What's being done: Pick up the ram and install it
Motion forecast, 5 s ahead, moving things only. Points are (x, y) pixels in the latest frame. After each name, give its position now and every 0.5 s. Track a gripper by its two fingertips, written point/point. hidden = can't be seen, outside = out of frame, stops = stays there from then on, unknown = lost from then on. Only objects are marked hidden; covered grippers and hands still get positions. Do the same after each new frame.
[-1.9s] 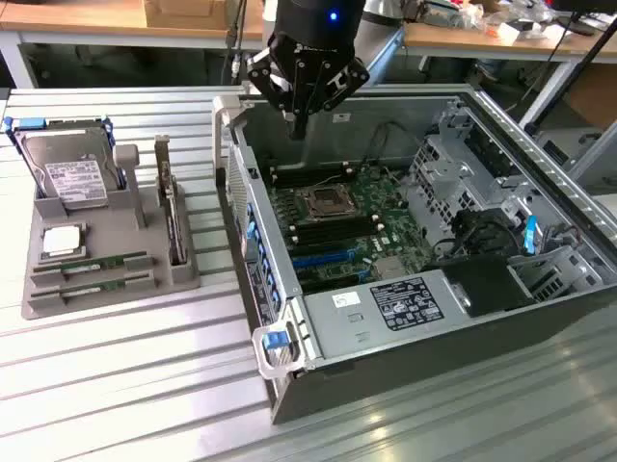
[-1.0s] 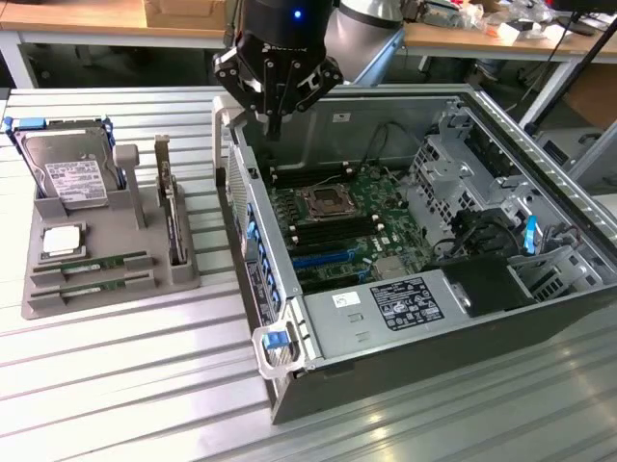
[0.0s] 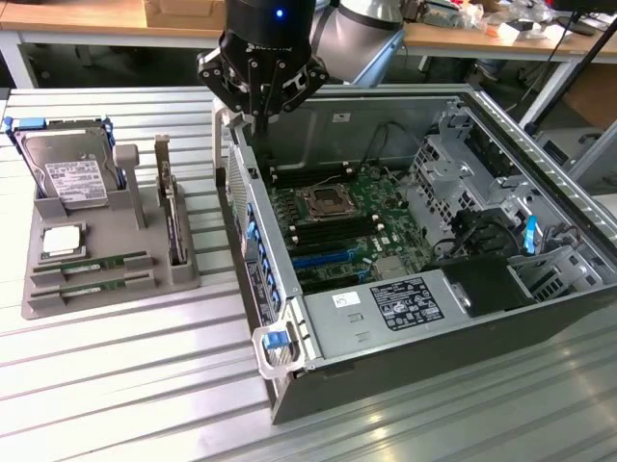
gripper: (259, 139)/(259, 139) (256, 139)/(256, 139) (253, 139)/(252, 139) (251, 139)/(250, 140) (247, 140)/(246, 140) (244, 140)/(243, 140) (241, 140)/(240, 140) (238, 140)/(238, 140) (236, 140)/(236, 140) (233, 141)/(233, 141) (229, 141)/(229, 141)

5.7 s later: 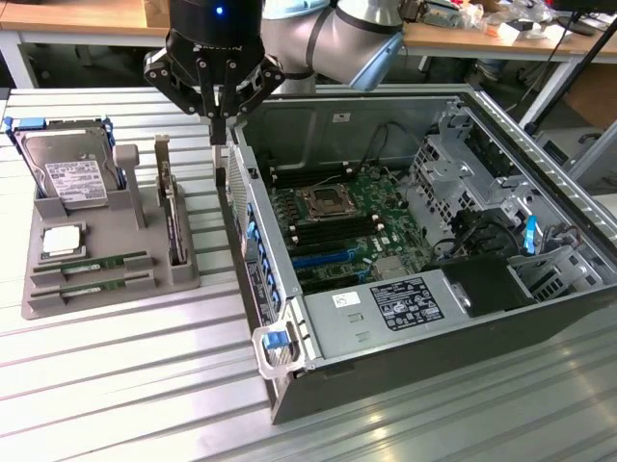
gripper: (219, 141)/(219, 141) (209, 142)/(209, 142) (202, 142)/(202, 142) (195, 143)/(195, 143) (185, 144)/(184, 144) (175, 144)/(174, 144) (167, 145)/(166, 145) (159, 145)/(159, 145) (152, 146)/(151, 146) (144, 146)/(143, 146) (136, 147)/(136, 147)

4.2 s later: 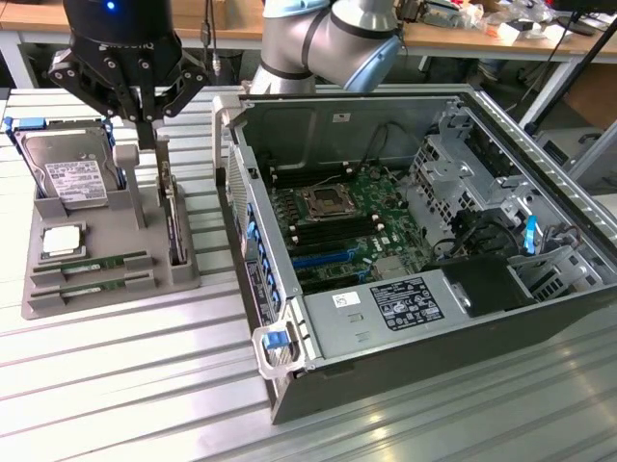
gripper: (149, 146)/(148, 146) (140, 146)/(140, 146) (134, 147)/(133, 147) (128, 147)/(128, 147) (121, 147)/(120, 148) (113, 148)/(113, 148) (108, 148)/(107, 148) (103, 149)/(102, 149) (96, 149)/(95, 149) stops

